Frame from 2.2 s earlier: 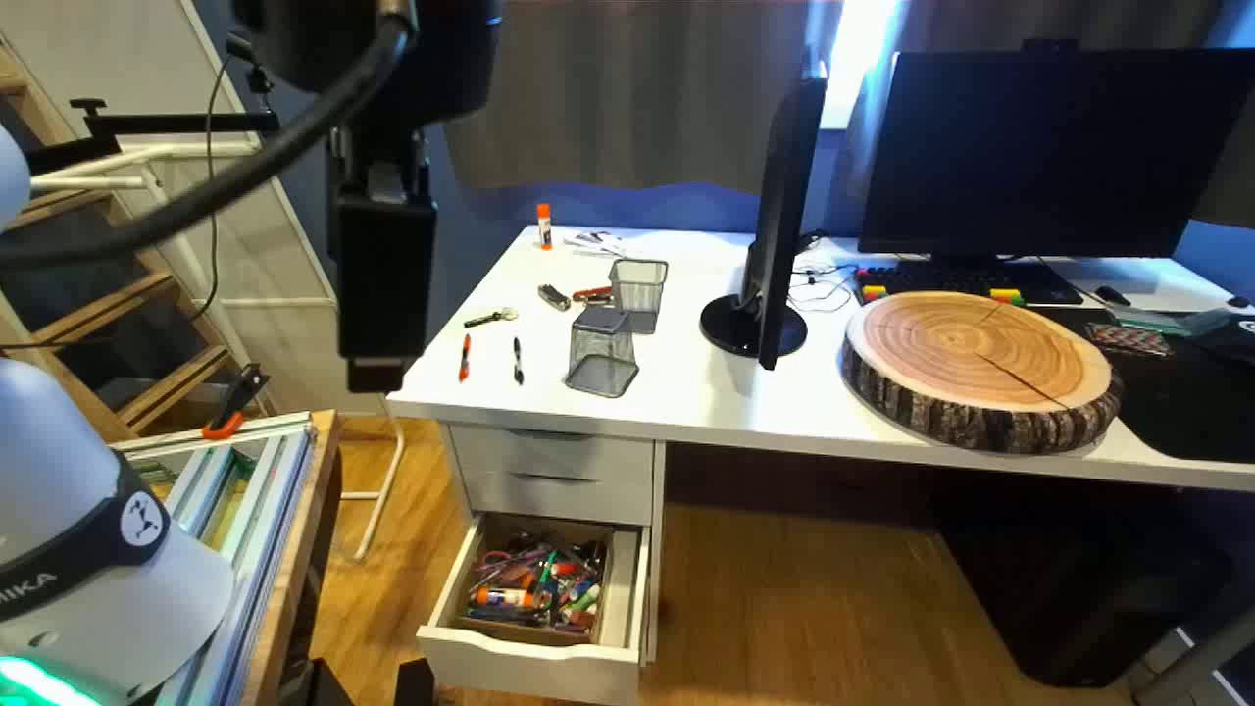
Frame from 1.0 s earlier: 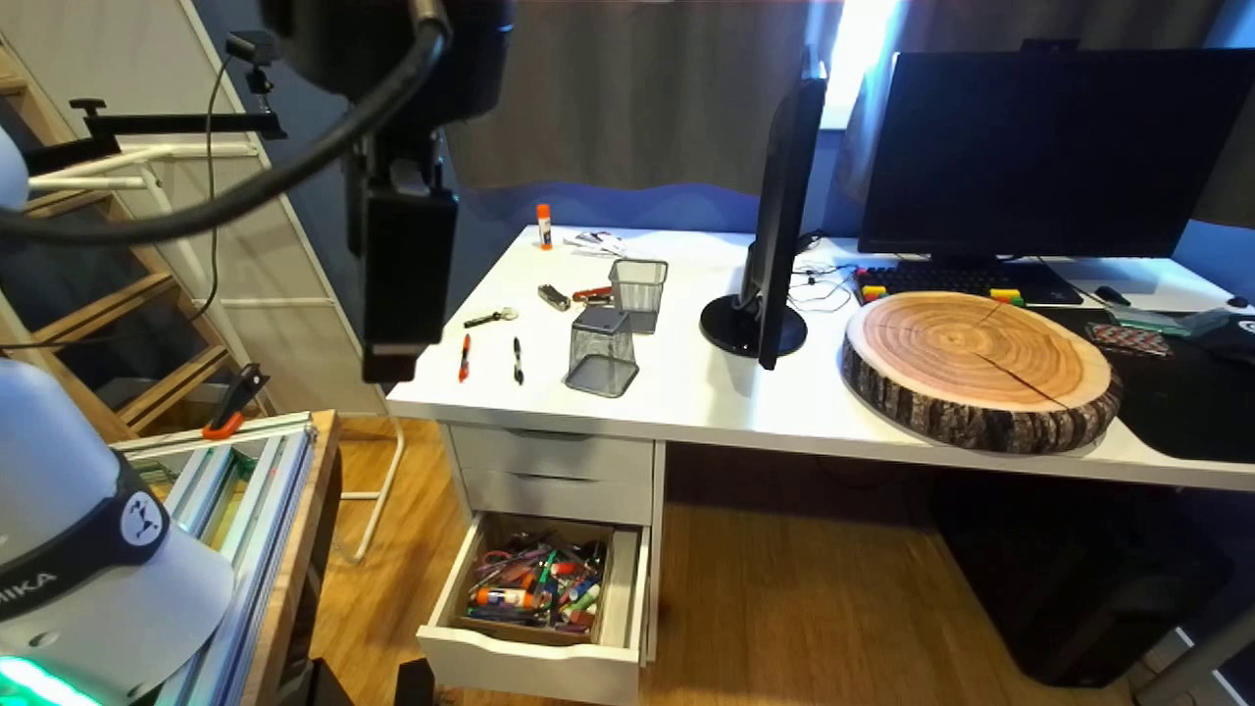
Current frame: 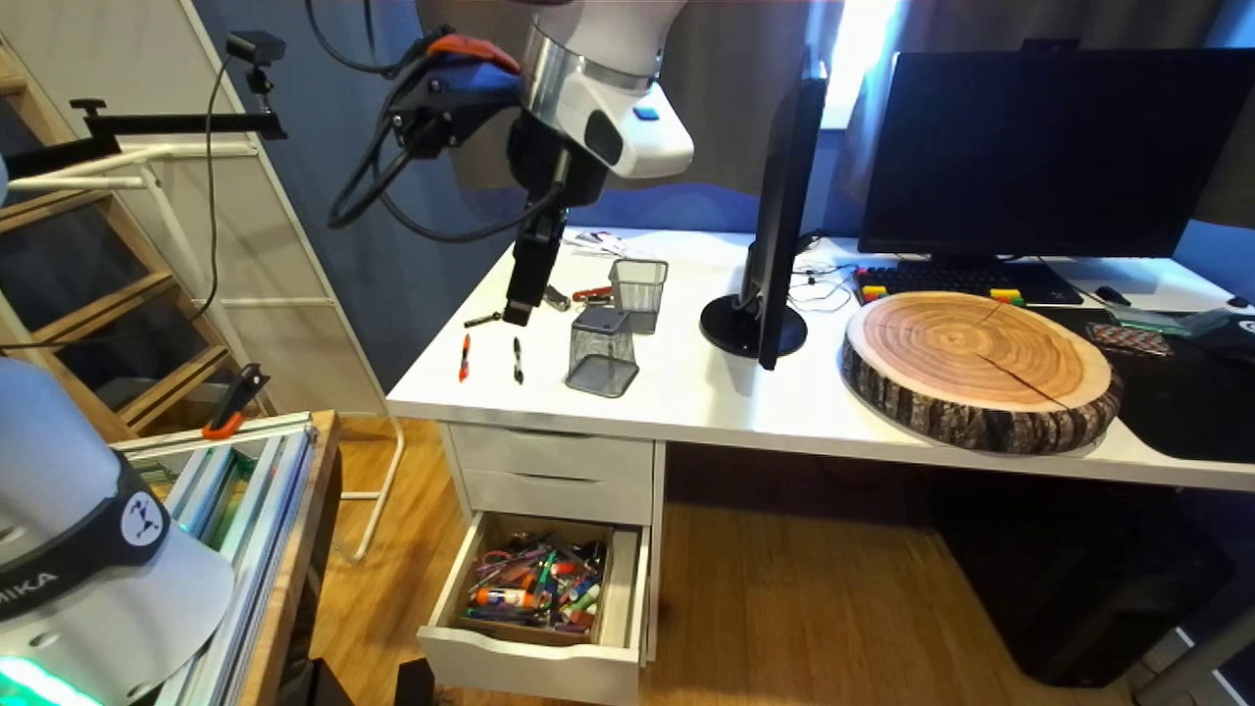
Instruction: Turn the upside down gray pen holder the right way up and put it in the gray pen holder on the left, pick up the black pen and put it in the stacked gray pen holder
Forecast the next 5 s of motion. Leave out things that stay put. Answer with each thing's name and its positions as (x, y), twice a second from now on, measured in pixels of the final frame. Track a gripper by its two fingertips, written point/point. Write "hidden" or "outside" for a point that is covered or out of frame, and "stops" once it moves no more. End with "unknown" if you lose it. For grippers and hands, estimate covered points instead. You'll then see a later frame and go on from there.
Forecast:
gray mesh pen holder: (602, 351) (602, 351) (602, 351) (602, 351) (602, 351) (602, 351) (601, 351) (600, 351) (610, 344) (629, 336) (653, 328)
gripper: (518, 322)/(531, 266) (522, 329)/(537, 277) (538, 328)/(554, 276) (575, 326)/(594, 283) (603, 334)/(624, 296) (619, 342)/(638, 306) (611, 348)/(630, 314) (605, 348)/(620, 320) (606, 343)/(621, 316) (628, 317)/(640, 292) (642, 309)/(653, 284)

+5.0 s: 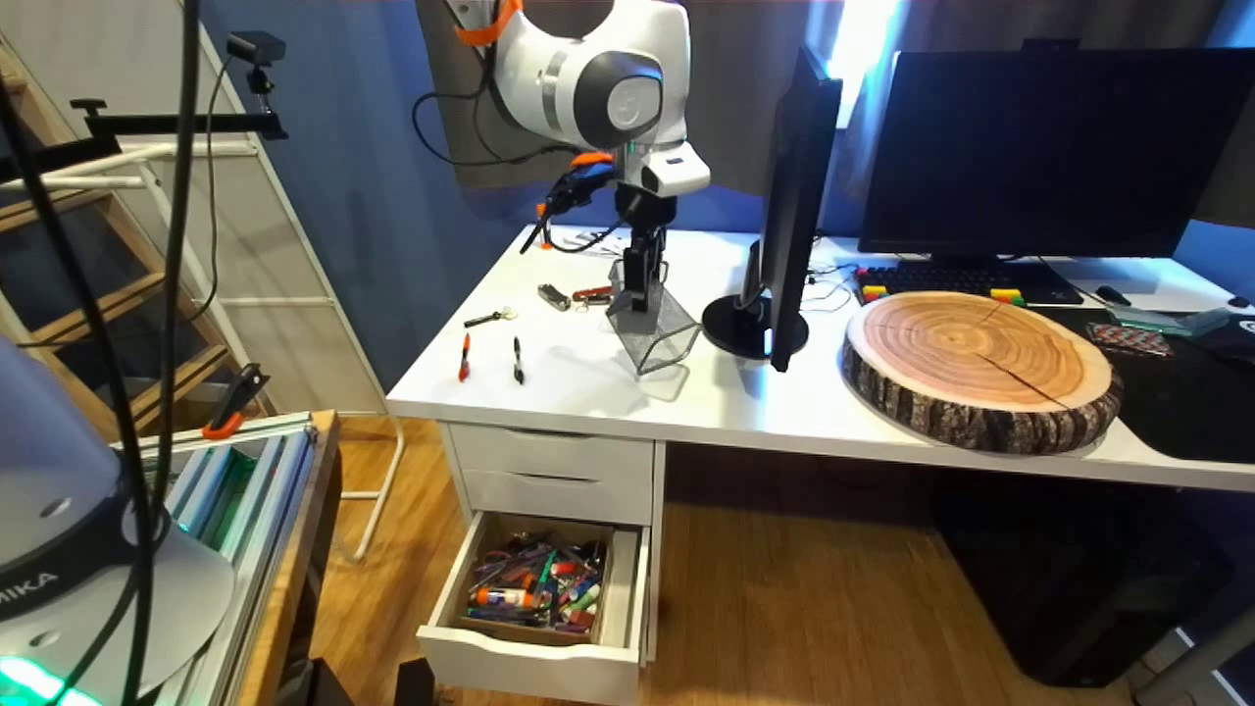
gray mesh pen holder: (653, 328) (663, 345) (656, 353) (632, 356) (610, 357) (610, 357) (608, 358) (604, 358) (596, 351) (598, 333) (605, 289)
gripper: (642, 309)/(653, 284) (650, 324)/(664, 300) (641, 331)/(655, 308) (629, 334)/(647, 307) (633, 336)/(655, 308) (642, 359)/(667, 328) (618, 370)/(646, 337) (605, 377)/(632, 351) (607, 360)/(617, 350) (616, 342)/(618, 340) (629, 286)/(631, 283)

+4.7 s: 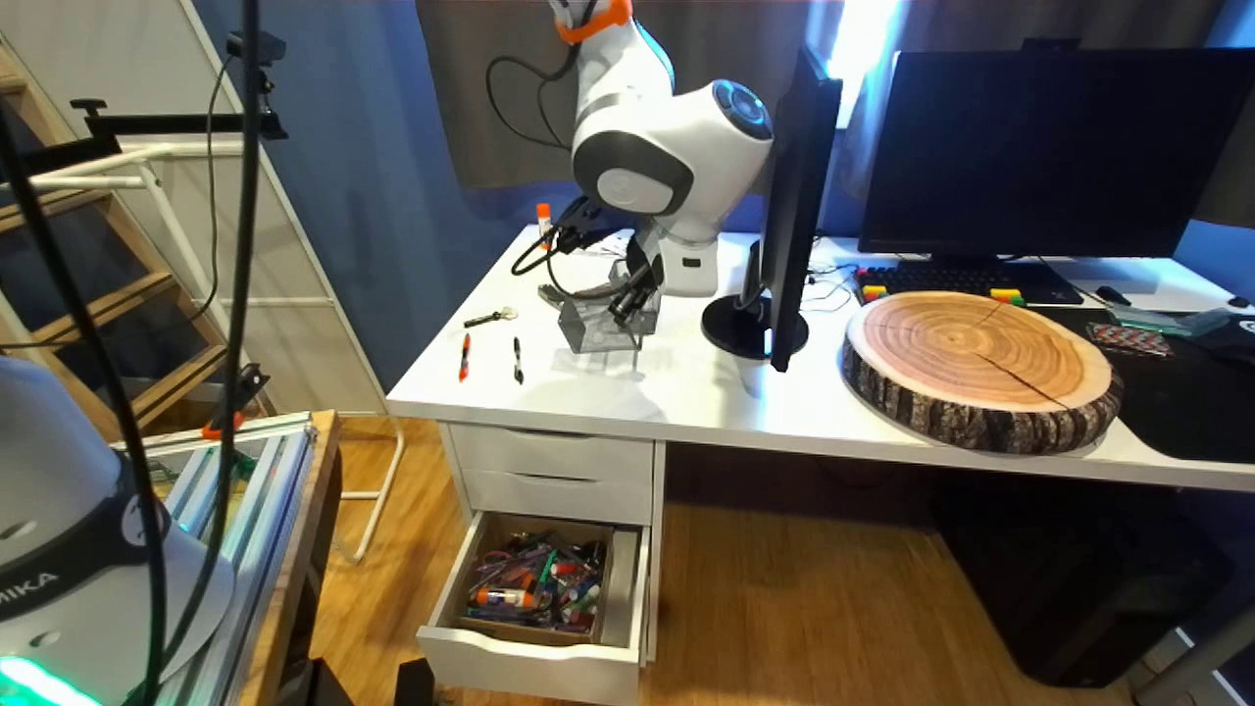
gray mesh pen holder: (602, 322) (609, 263) (622, 233) (635, 230) (635, 238) (644, 241) (642, 230) (648, 238) (652, 245) (645, 270) (640, 284)
gripper: (622, 325)/(624, 322) (630, 250)/(631, 246) (636, 213)/(636, 210) (643, 212)/(643, 208) (641, 218)/(642, 215) (654, 219)/(654, 215) (642, 207)/(643, 204) (646, 213)/(646, 209) (651, 222)/(651, 219) (643, 231)/(644, 227) (654, 217)/(654, 192)

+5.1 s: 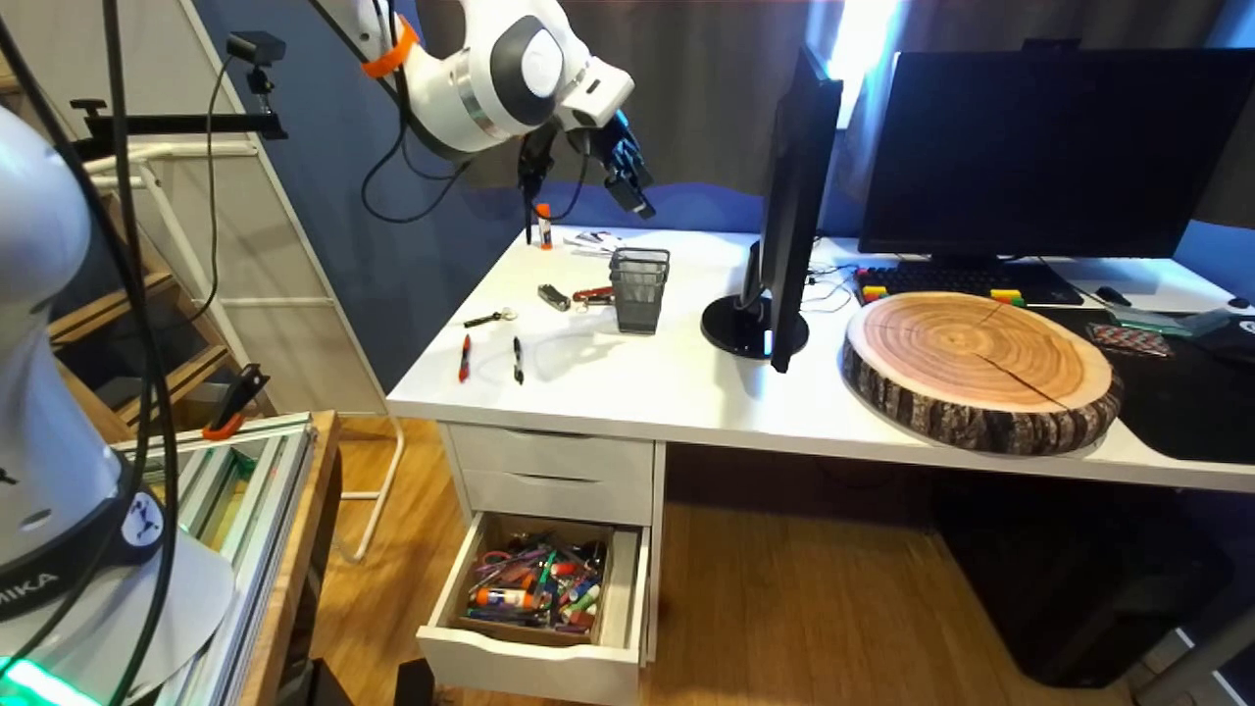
black pen: (518, 361) (518, 361) (518, 361) (518, 361) (518, 361) (518, 361) (518, 361) (520, 357) (531, 341) (543, 324) (555, 305)
gripper: (649, 212)/(647, 182) (585, 218)/(588, 184) (577, 223)/(581, 189) (543, 261)/(563, 230) (480, 303)/(519, 280) (466, 308)/(510, 289) (481, 327)/(525, 311) (498, 338)/(530, 327) (513, 341)/(521, 338) (520, 332)/(526, 330) (537, 281)/(543, 278)

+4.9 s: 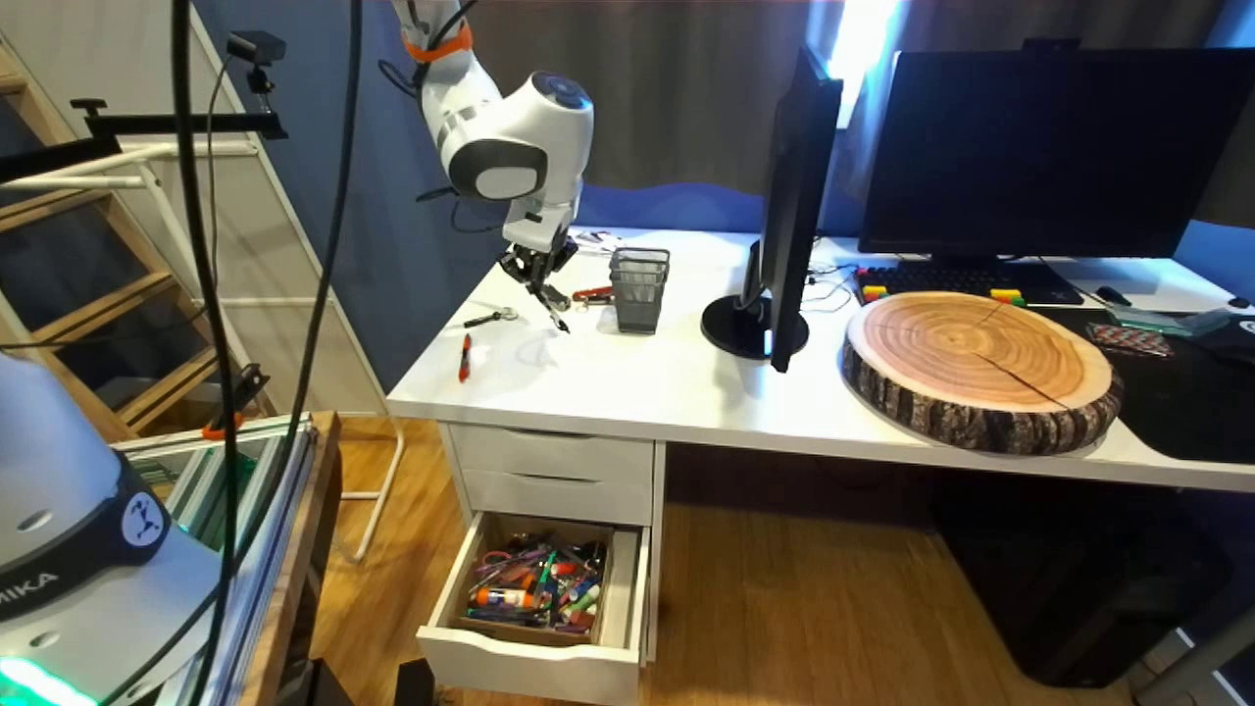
black pen: (551, 312) (566, 286) (580, 260) (595, 235) (605, 224) (614, 230) (621, 247) (626, 270) stops
gripper: (532, 291)/(538, 289) (534, 284)/(540, 283) (552, 253)/(558, 251) (578, 205)/(584, 202) (596, 181)/(603, 179) (606, 189)/(613, 187) (611, 194)/(618, 193) (612, 211)/(635, 207) (600, 208)/(650, 194) (583, 214)/(637, 197) (543, 240)/(600, 223)

